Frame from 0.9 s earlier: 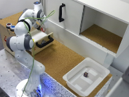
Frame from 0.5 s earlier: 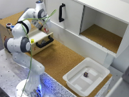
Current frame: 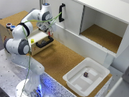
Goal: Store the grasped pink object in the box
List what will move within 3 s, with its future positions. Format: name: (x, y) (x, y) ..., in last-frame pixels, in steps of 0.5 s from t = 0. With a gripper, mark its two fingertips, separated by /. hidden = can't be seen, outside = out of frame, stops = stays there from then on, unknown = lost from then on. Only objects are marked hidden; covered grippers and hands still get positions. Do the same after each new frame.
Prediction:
small pink object: (51, 34) (58, 42) (65, 51) (72, 61) (81, 70) (88, 76) (90, 78)
gripper: (51, 32)/(50, 31) (58, 39)/(57, 38) (66, 48)/(65, 47) (72, 59)/(72, 57) (81, 70)/(82, 67) (89, 74)/(89, 72) (91, 78)/(92, 75)

